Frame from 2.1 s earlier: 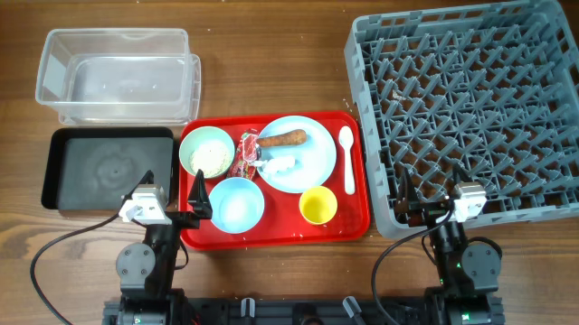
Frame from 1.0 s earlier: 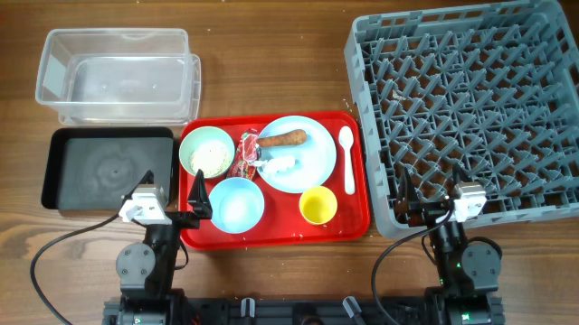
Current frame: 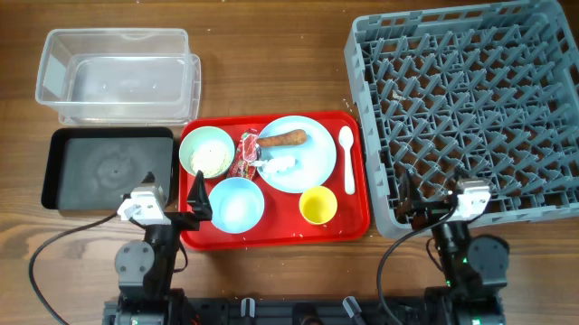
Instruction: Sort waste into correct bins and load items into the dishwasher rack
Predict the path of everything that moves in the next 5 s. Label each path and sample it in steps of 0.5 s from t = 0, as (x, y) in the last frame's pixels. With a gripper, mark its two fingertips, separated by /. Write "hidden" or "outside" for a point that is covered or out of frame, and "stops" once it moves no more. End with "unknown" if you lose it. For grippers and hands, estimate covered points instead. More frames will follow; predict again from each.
red snack wrapper: (245, 155) (245, 155) (245, 155) (245, 155) (239, 125) (156, 66) (157, 79) stops
robot's left gripper: (153, 174)/(198, 173) (174, 144)/(217, 138) (189, 113)/(230, 108) (243, 134)/(268, 138) (234, 101)/(234, 101) (116, 48)/(138, 43) (221, 107)/(247, 111) (276, 160)/(298, 169) (279, 159)/(288, 163) (279, 163)/(279, 163) (162, 53)/(163, 53)
robot's right gripper: (406, 171)/(454, 168) (409, 153)/(459, 154) (405, 157)/(455, 158) stops

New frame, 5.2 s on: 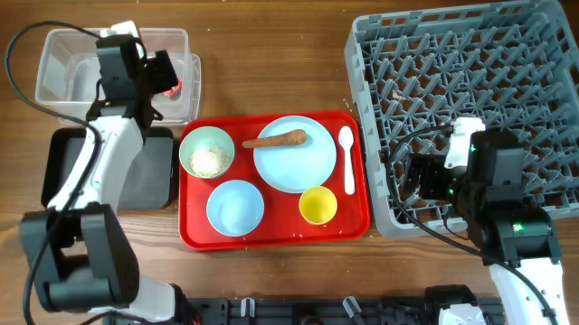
carrot: (277, 139) (277, 139) (277, 139) (277, 140) (278, 146) (198, 128) (122, 168) (90, 189) stops
yellow cup: (318, 205) (318, 205) (318, 205) (318, 205) (318, 207) (318, 207) (318, 207) (318, 207) (318, 207) (319, 202) (323, 170)
light blue plate: (295, 154) (295, 154) (295, 154) (294, 156) (289, 165) (289, 165) (289, 165) (289, 165) (289, 165) (288, 165) (285, 160)
robot's left gripper: (128, 66)/(164, 58) (222, 100)/(259, 91) (274, 156)/(295, 120) (273, 145)/(279, 135) (275, 142)/(277, 139) (194, 121)/(198, 117) (80, 176)/(81, 171) (86, 189)/(93, 165) (208, 146)/(233, 133) (293, 198)/(315, 203) (279, 143)/(279, 143)

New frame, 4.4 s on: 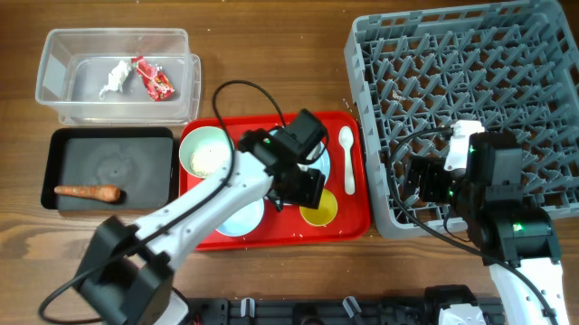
yellow cup: (318, 207) (322, 175) (326, 143) (330, 126) (337, 129) (417, 139) (497, 148) (538, 154) (533, 155) stops
light blue plate: (289, 165) (286, 161) stops
robot's left gripper: (291, 193)/(318, 199) (286, 165)/(286, 165) (286, 120)/(286, 120) (315, 134)/(315, 134) (315, 133)/(316, 132) (229, 128)/(243, 118) (162, 140)/(177, 128) (161, 140)/(177, 128) (160, 142)/(178, 128) (151, 149)/(176, 131) (150, 150)/(176, 132)
robot's right gripper: (405, 162)/(454, 164) (406, 158)/(455, 161) (339, 152)/(345, 122) (337, 150)/(337, 119) (337, 146)/(338, 122) (353, 130)/(371, 124) (507, 129)/(538, 146) (529, 138)/(567, 172) (462, 92)/(506, 108) (307, 132)/(340, 126) (321, 156)/(323, 156)

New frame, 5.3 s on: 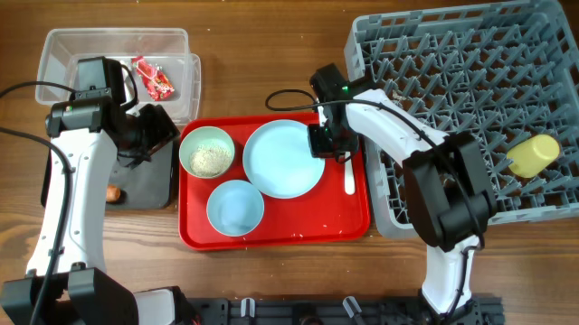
light blue plate: (284, 159) hidden hidden hidden hidden (553, 56) stops
white plastic spoon: (347, 159) (347, 159) (347, 159) (347, 159) (347, 159) (347, 159) (347, 159) (343, 160) (347, 161) (372, 162) (393, 163)
robot's right gripper: (323, 155)/(323, 155) (461, 21)/(462, 21) outside (574, 41)/(577, 40) (488, 50)/(533, 45) (325, 119)/(356, 110) (326, 160)/(356, 158) (334, 158)/(342, 158) (335, 162)/(337, 162) (404, 130)/(406, 130) (386, 157)/(399, 156)

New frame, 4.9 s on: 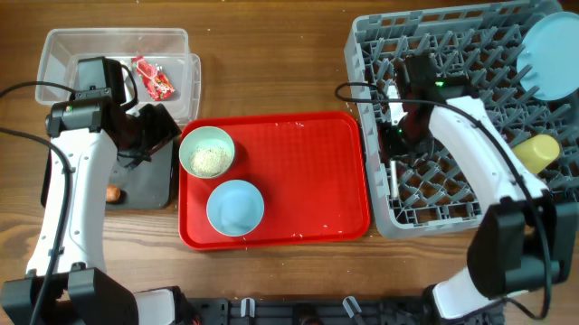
light blue bowl: (235, 208) (235, 208) (242, 207) (382, 66) hidden (474, 61) hidden hidden (470, 65) stops
pale green bowl: (207, 153) (207, 153) (207, 153) (207, 153) (207, 153) (207, 153) (207, 153) (207, 153) (205, 153) (201, 155) (192, 155)
white rice: (210, 160) (210, 160) (210, 160) (210, 160) (210, 160) (210, 160) (210, 160) (210, 160) (208, 161) (204, 163) (194, 164)
robot's left gripper: (149, 151)/(177, 131) (148, 151)/(177, 131) (148, 151)/(177, 130) (148, 151)/(177, 130) (148, 151)/(177, 131) (148, 150)/(177, 130) (148, 150)/(177, 129) (190, 139)/(222, 127) (228, 146)/(253, 140) (234, 146)/(235, 146) (208, 142)/(208, 142)
robot's right gripper: (391, 155)/(396, 154) (329, 143)/(348, 137) (263, 201)/(269, 199) (441, 57)/(441, 57) outside (505, 57)/(526, 50) (459, 68)/(494, 58) (351, 125)/(379, 110) (348, 127)/(375, 114) stops

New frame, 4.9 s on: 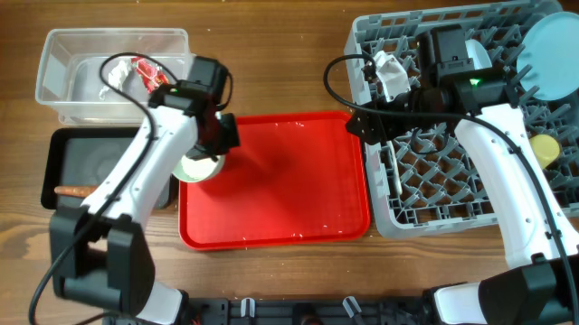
pale green bowl: (197, 156) (173, 151) (153, 149) (138, 152) (135, 145) (138, 144) (183, 150) (241, 156) (247, 158) (252, 159) (255, 159)
white rice: (200, 164) (171, 162) (146, 163) (139, 177) stops
robot's left gripper: (222, 147)/(222, 147) (163, 128)/(163, 128) (155, 131)/(155, 131) (131, 137)/(130, 137) (127, 132)/(127, 132) (121, 129)/(121, 129) (184, 122)/(184, 122) (275, 155)/(275, 155) (268, 156)/(274, 156) (148, 145)/(186, 126) (82, 174)/(116, 137)
robot's right gripper: (348, 128)/(373, 116) (349, 132)/(374, 120) (350, 137)/(375, 126) (352, 139)/(377, 129) (353, 141)/(377, 131) (353, 143)/(377, 133) (354, 143)/(378, 133) (359, 151)/(383, 142) (359, 151)/(383, 142) (322, 125)/(351, 113) (268, 157)/(287, 153)

